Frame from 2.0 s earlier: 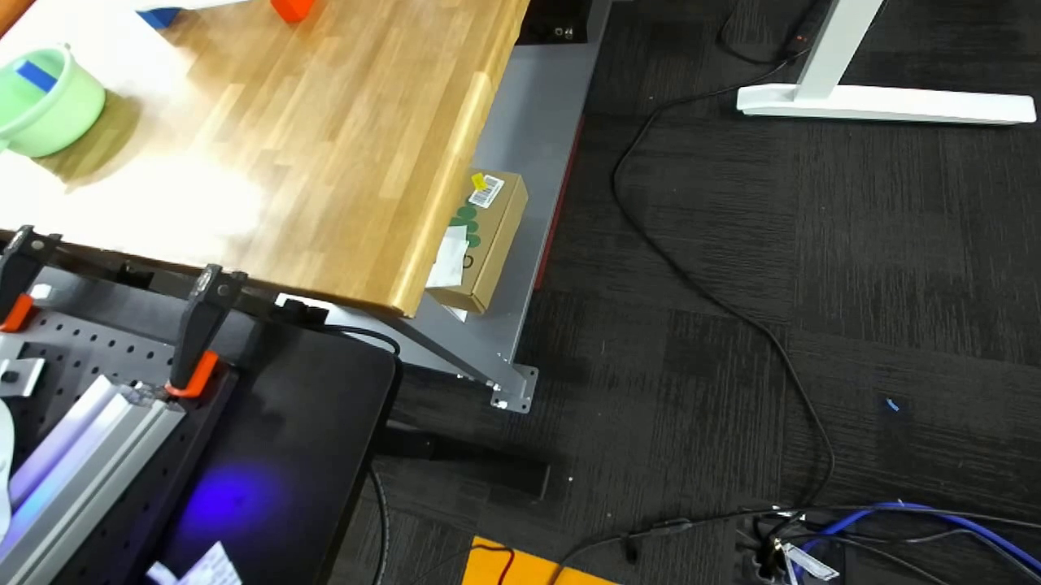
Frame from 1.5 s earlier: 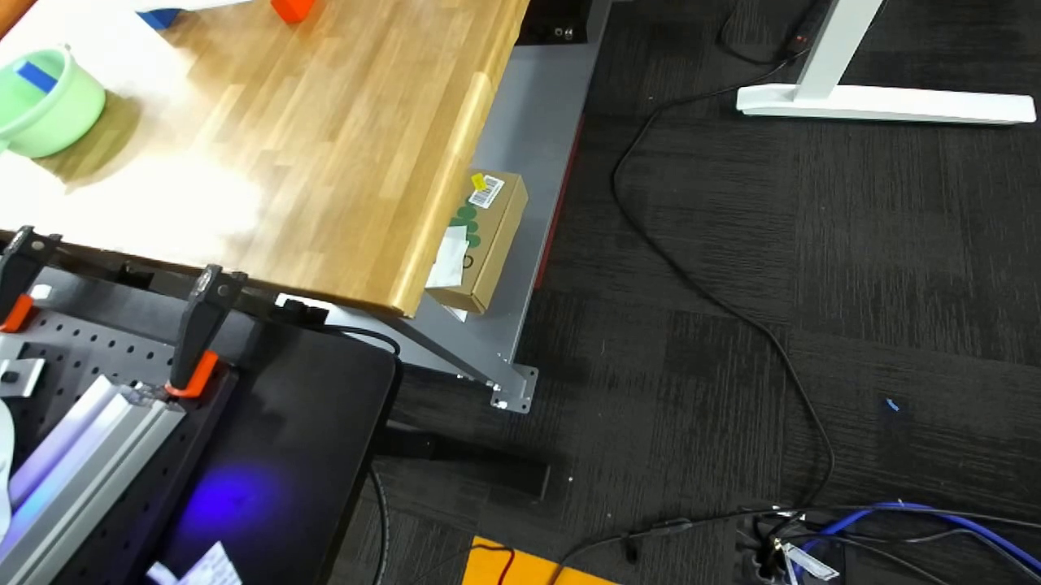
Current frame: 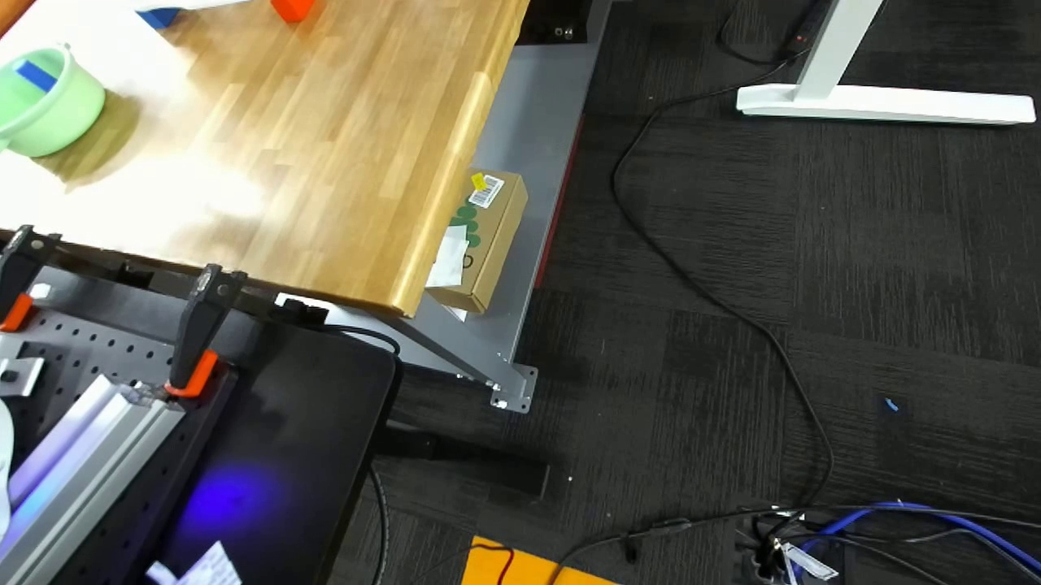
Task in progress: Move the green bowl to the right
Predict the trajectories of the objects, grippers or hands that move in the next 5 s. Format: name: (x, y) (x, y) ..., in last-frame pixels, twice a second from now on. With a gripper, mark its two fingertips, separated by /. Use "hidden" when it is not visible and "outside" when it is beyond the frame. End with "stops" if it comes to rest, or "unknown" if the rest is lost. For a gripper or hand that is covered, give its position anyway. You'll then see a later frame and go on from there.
black robot gripper: outside outside outside outside outside (34, 67)/(0, 67) (50, 72)/(2, 72) (66, 79)/(11, 79) (63, 87)/(11, 88) (52, 97)/(5, 97) (41, 106)/(0, 107)

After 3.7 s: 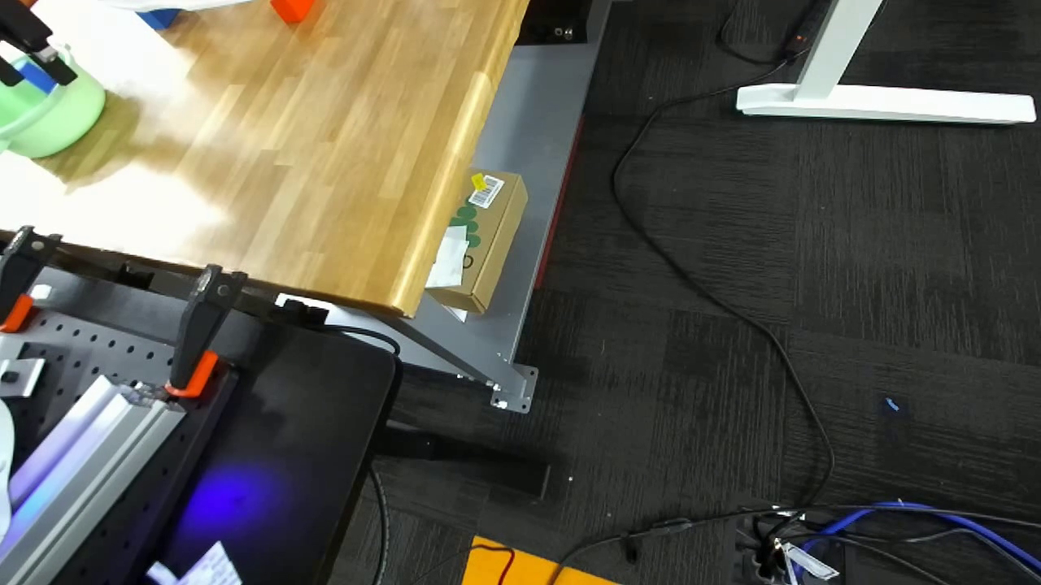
green bowl: (44, 102) (44, 102) (44, 102) (44, 102) (44, 102) (44, 102) (35, 109) (19, 121) (8, 119) (3, 103) (0, 73)
black robot gripper: (70, 81)/(15, 81) (59, 90)/(9, 91) (48, 100)/(4, 101) (32, 110)/(0, 111) (16, 118)/(0, 119) (35, 117)/(2, 114) (37, 118)/(5, 113) (25, 120)/(7, 115) outside outside outside

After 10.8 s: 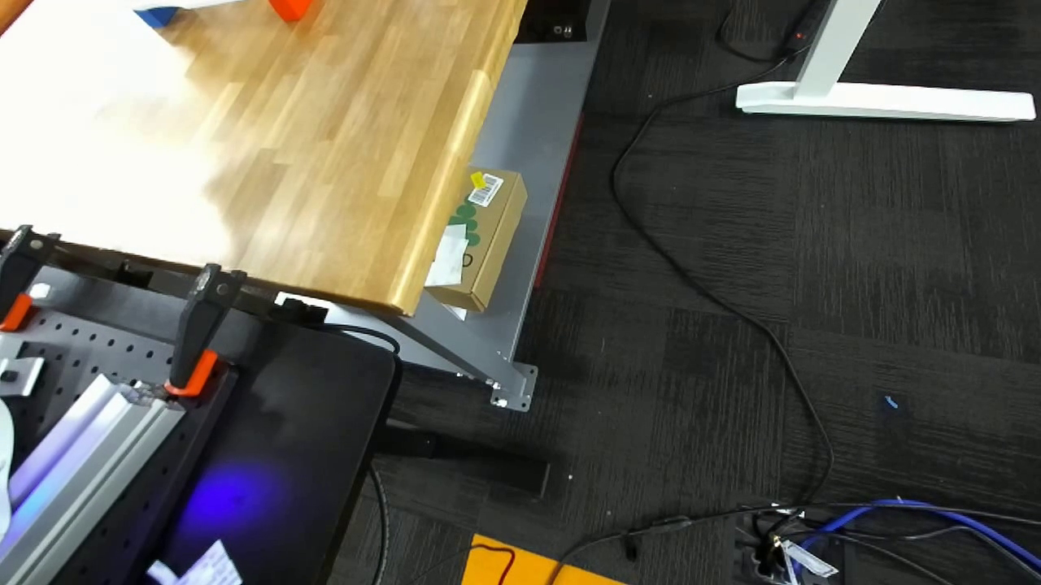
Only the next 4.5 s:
green bowl: hidden hidden hidden hidden (99, 94) (115, 97) (131, 99) (141, 101) stops
blue cylindrical block: hidden hidden hidden hidden (119, 127) (130, 118) (141, 108) (148, 102) stops
black robot gripper: outside outside outside outside (44, 130)/(32, 136) (69, 105)/(39, 129) (94, 80)/(45, 121) (111, 63)/(49, 115) outside outside

